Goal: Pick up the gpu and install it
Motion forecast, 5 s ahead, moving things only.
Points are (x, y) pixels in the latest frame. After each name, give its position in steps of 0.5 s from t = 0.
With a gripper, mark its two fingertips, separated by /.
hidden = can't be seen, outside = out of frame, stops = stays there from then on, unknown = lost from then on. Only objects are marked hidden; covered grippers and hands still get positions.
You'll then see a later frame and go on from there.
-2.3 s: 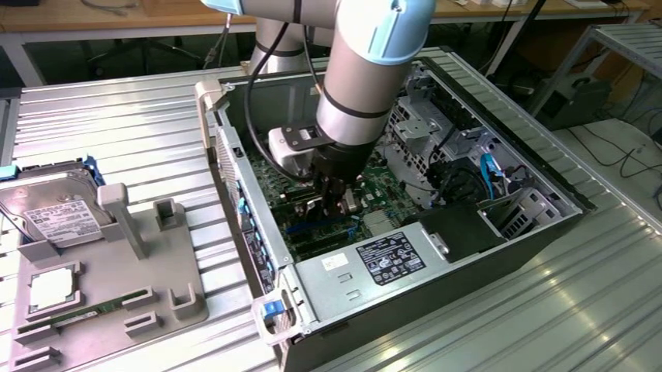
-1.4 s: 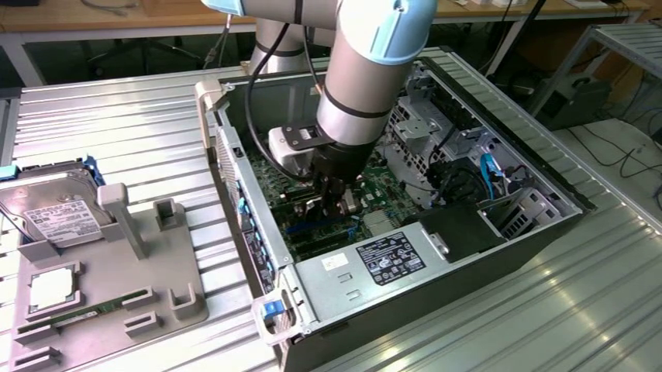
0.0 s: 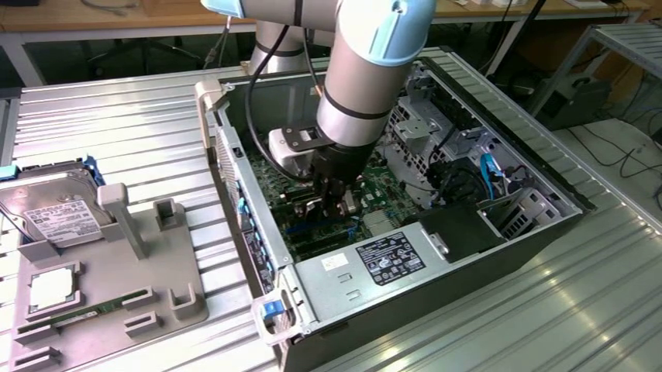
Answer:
gripper: (316, 209)/(320, 219) (316, 210)/(320, 220) (316, 210)/(320, 220) (316, 210)/(320, 220) (315, 210)/(320, 220) (314, 213)/(318, 223) (314, 213)/(318, 223) (314, 210)/(320, 222) (315, 202)/(322, 216) (318, 191)/(325, 205) (320, 186)/(327, 200)

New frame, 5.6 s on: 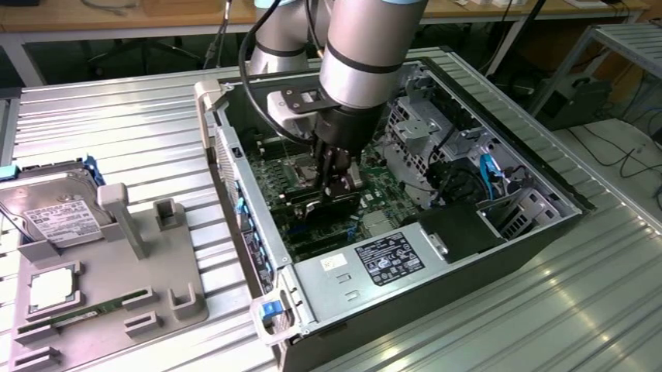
gripper: (320, 187)/(326, 199) (323, 192)/(323, 194) (323, 193)/(323, 193) (323, 193)/(323, 193) (323, 193)/(323, 193) (322, 193)/(322, 193) (309, 197)/(309, 197) (302, 199)/(302, 199) (294, 200)/(294, 200) (292, 202)/(292, 203) (287, 203)/(287, 203)

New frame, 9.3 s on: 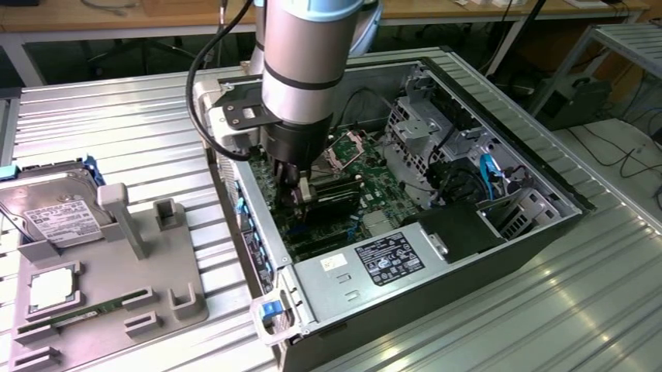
gripper: (283, 207)/(283, 207) (283, 202)/(284, 202) (284, 195)/(284, 195) (281, 192)/(282, 192) (274, 193)/(274, 194) (272, 194)/(272, 194) (266, 196)/(266, 196) (265, 197)/(265, 197) (267, 197)/(267, 197) (270, 196)/(270, 196) (273, 196)/(273, 196)

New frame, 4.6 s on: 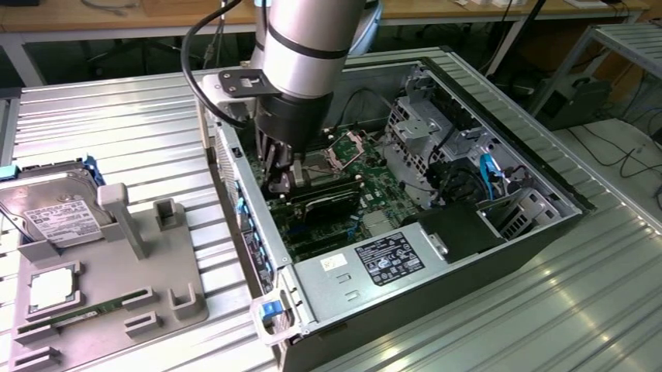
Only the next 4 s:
gripper: (270, 196)/(270, 196) (274, 196)/(274, 196) (277, 198)/(278, 198) (279, 198)/(279, 199) (281, 199)/(281, 200) (285, 199)/(286, 199) (286, 201)/(286, 202) (286, 204)/(286, 204) (286, 207)/(286, 207)

